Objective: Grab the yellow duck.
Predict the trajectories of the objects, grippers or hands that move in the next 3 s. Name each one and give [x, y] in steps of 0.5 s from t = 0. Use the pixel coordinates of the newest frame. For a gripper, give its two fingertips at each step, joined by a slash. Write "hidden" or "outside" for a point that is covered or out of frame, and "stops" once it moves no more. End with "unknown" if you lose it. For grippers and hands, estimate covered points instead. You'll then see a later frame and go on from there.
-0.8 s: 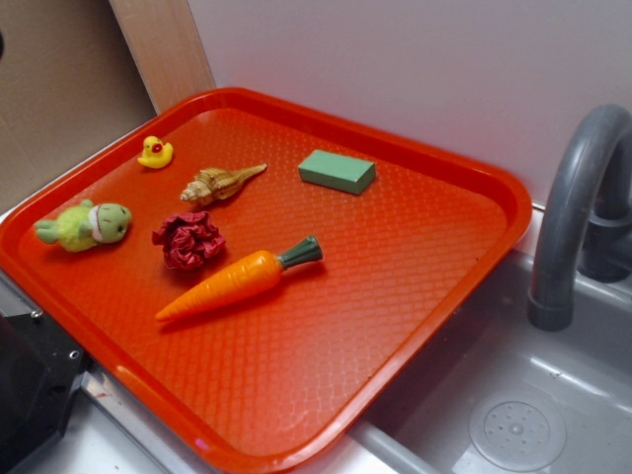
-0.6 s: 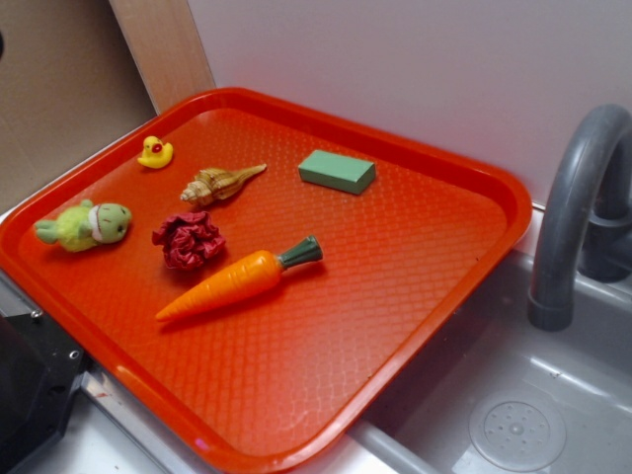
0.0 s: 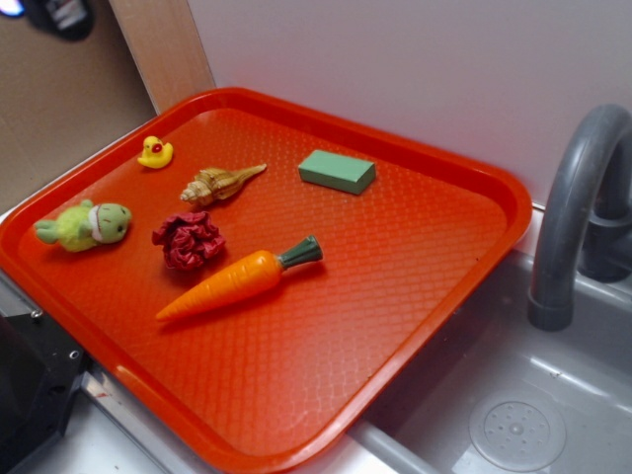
robot's right gripper: [23, 9]/[71, 26] outside/[121, 7] [104, 54]/[145, 84] [132, 90]/[174, 121] [134, 122]/[172, 155] [139, 133]/[167, 158] [141, 141]/[162, 160]

